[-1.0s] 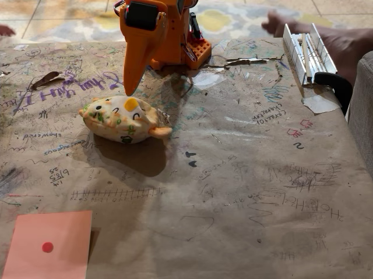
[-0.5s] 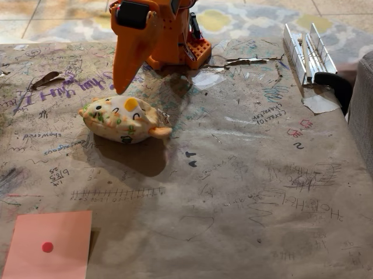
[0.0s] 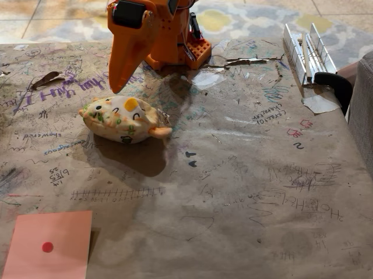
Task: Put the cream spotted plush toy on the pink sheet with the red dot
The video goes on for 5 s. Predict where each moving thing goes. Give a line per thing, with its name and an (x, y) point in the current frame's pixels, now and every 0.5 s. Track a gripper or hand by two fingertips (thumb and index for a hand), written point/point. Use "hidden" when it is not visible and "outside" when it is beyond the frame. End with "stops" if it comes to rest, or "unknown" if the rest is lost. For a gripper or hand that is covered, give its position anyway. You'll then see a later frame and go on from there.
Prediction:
cream spotted plush toy: (122, 120) (122, 120) (122, 120) (121, 121) (116, 123) (112, 126) (110, 127) (112, 127) (112, 127) (105, 133) (100, 133)
gripper: (114, 90)/(114, 90) (124, 92)/(124, 92) (132, 50)/(132, 50) (115, 79)/(125, 81) (108, 126)/(128, 131) (106, 140)/(108, 140) (88, 59)/(88, 59) outside (97, 93)/(132, 106) (105, 134)/(117, 142) (78, 107)/(79, 108)

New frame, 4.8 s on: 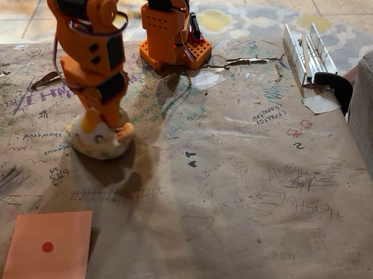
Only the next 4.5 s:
cream spotted plush toy: (100, 133) hidden hidden hidden hidden hidden (99, 183) stops
human hand: outside outside outside outside outside outside outside (312, 150)/(281, 143) (242, 177)/(204, 161) (124, 221)/(76, 191)
gripper: (100, 134)/(102, 136) outside outside outside outside outside outside (77, 4)/(80, 4) (104, 90)/(104, 90) (107, 91)/(107, 91)

